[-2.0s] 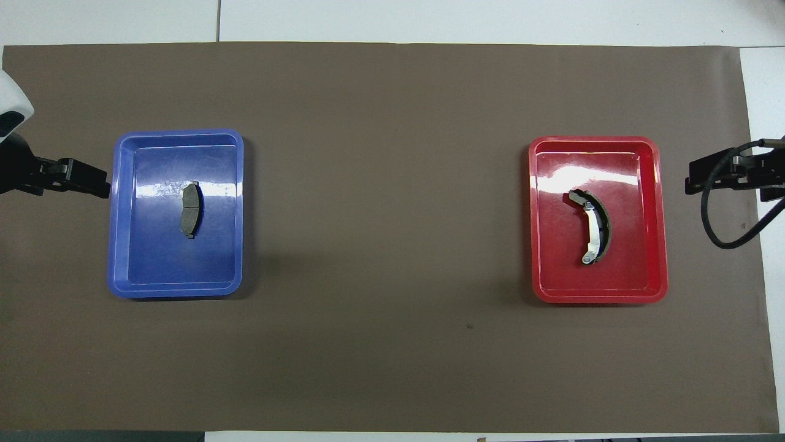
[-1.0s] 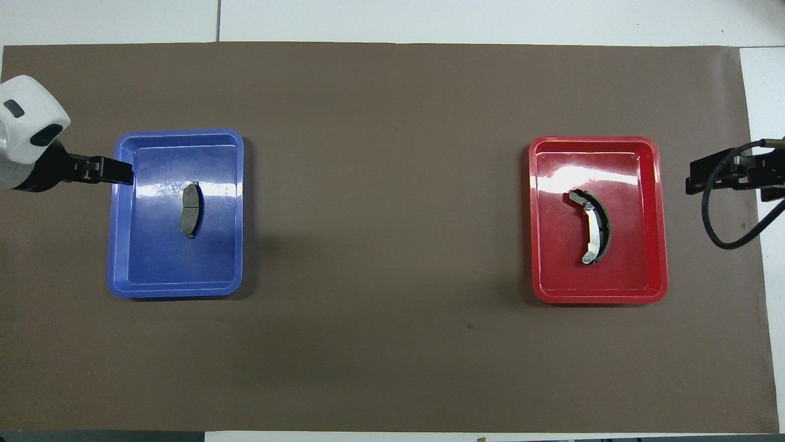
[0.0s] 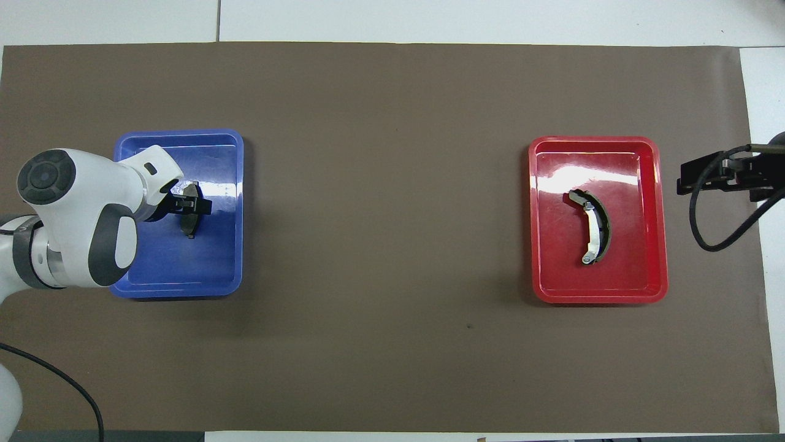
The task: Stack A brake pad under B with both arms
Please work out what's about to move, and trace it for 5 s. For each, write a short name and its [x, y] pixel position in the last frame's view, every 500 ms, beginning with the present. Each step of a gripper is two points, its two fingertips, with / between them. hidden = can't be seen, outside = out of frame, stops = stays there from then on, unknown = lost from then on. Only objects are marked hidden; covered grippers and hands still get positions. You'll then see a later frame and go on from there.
small flat grey brake pad: [191, 210] [191, 210] [191, 210] [188, 201] [272, 211] [356, 229] [392, 237] stops
curved brake shoe with silver rib: [592, 226] [592, 226] [592, 226] [592, 226] [592, 226] [591, 227] [590, 226] [595, 215] [529, 211] [435, 213] [399, 220]
robot's left gripper: [201, 205]/[158, 202] [202, 209]/[162, 207] [197, 214]/[176, 213] [192, 211]/[174, 209] [270, 208]/[250, 206] [357, 232]/[338, 230] [397, 240]/[379, 239] [401, 235]/[363, 234] [268, 209]/[218, 209] [137, 219]/[82, 212] [76, 215]/[10, 205]
robot's right gripper: [753, 193]/[684, 187] [672, 199]/[618, 199] [628, 214]/[583, 219] [615, 219]/[574, 225] [614, 224]/[574, 231] [610, 225]/[577, 232] [602, 227]/[583, 231] [608, 215]/[588, 218] [575, 197]/[552, 197] [449, 221]/[428, 220] [413, 224]/[393, 223]

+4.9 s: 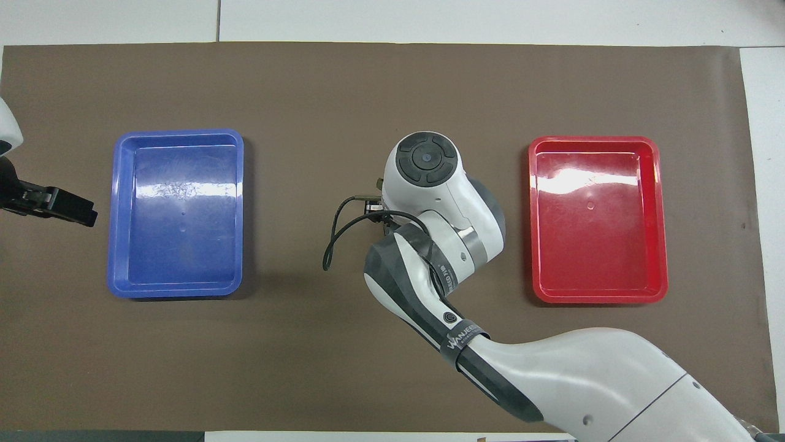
curved brake shoe with silver rib: [399, 220] hidden hidden [400, 238] stops
robot's left gripper: [84, 217]/[20, 207] [82, 218]/[18, 208] [82, 217]/[18, 207] [78, 193]/[12, 186] [85, 191]/[20, 185] stops
robot's right gripper: [411, 222]/[390, 221] [419, 233]/[399, 232] [417, 239]/[397, 238] [415, 241]/[396, 240] [415, 241]/[396, 240] [419, 239]/[399, 238] [418, 242]/[399, 241] [430, 242]/[387, 240] [516, 187]/[466, 178] [702, 158]/[635, 156] [764, 187]/[690, 181]

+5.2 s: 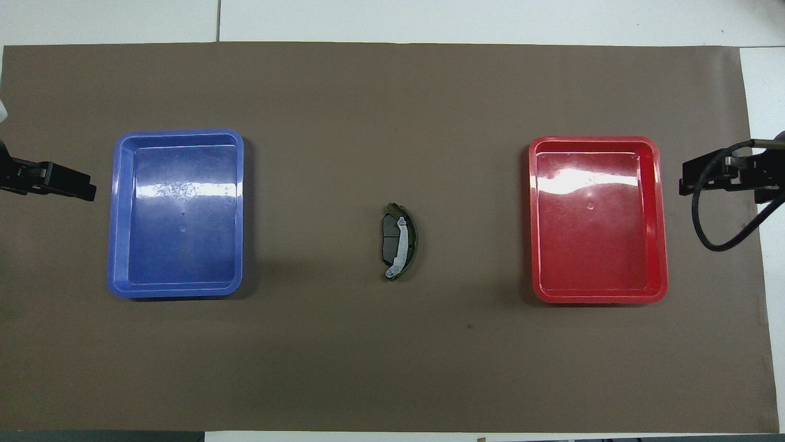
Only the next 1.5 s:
robot's right gripper: [757, 194]/[686, 186] [766, 197]/[694, 188] [760, 196]/[688, 188] [781, 197]/[710, 189]

